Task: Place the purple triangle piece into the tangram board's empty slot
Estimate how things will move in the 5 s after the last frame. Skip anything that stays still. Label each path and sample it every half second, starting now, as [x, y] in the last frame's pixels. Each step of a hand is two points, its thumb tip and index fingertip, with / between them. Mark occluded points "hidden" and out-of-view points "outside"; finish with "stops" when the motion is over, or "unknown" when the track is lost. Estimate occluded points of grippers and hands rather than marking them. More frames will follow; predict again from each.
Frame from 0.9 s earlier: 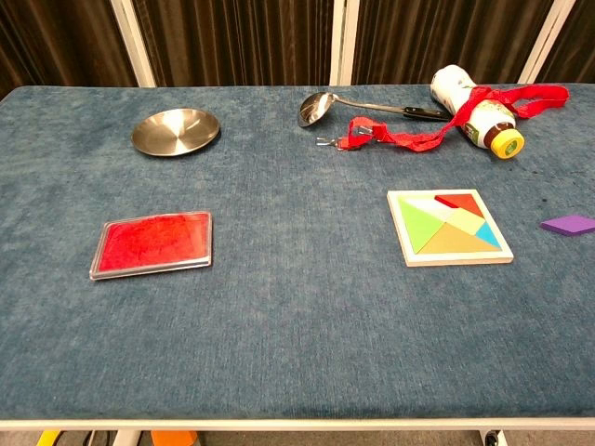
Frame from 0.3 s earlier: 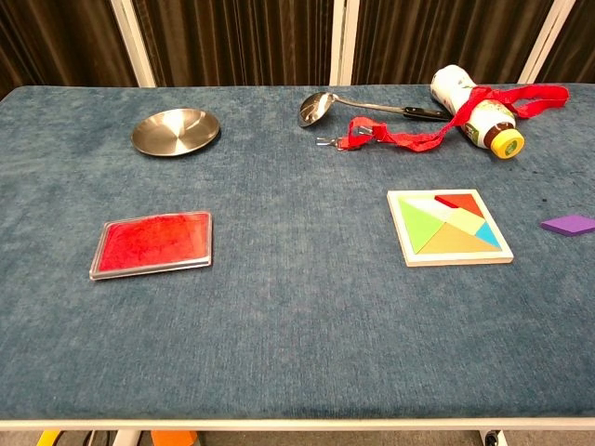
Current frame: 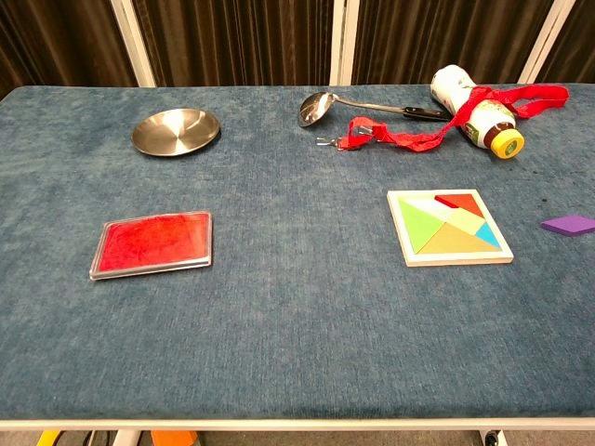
purple parallelogram piece: [571, 225] [571, 225] [571, 225] [571, 225] [571, 225] [575, 227] [581, 224] [575, 203] [536, 174] [453, 183] [436, 188]
robot hand: outside outside [593, 232]/[547, 174] [589, 238]/[544, 190] [585, 241]/[553, 208] [585, 241]/[563, 218] [589, 235]/[573, 215] [583, 215]/[567, 194] [542, 184]/[531, 164] [456, 193]/[453, 176] [436, 199]/[437, 180]

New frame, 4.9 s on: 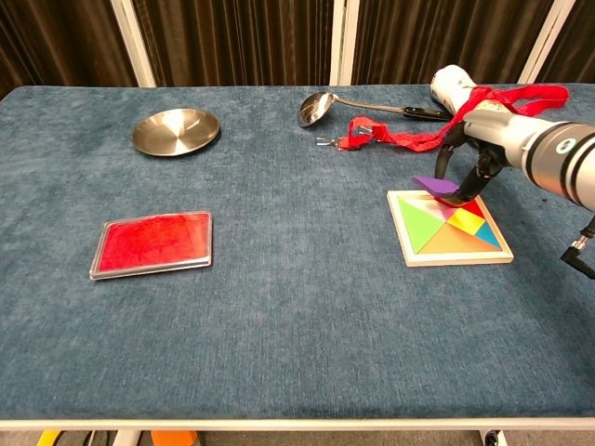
purple parallelogram piece: [437, 187] [430, 191] [425, 195] [422, 197] [420, 198] [419, 200] [418, 201] [418, 201] [419, 201] [421, 201] [427, 202]
robot hand: [437, 198]/[438, 179] [434, 201]/[431, 184] [431, 205]/[426, 188] [427, 207]/[423, 189] [425, 209]/[420, 191] [426, 209]/[416, 182] [420, 196]/[404, 174] [415, 186]/[399, 179] [421, 192]/[409, 196] [429, 198]/[416, 205] [447, 184]/[427, 177]

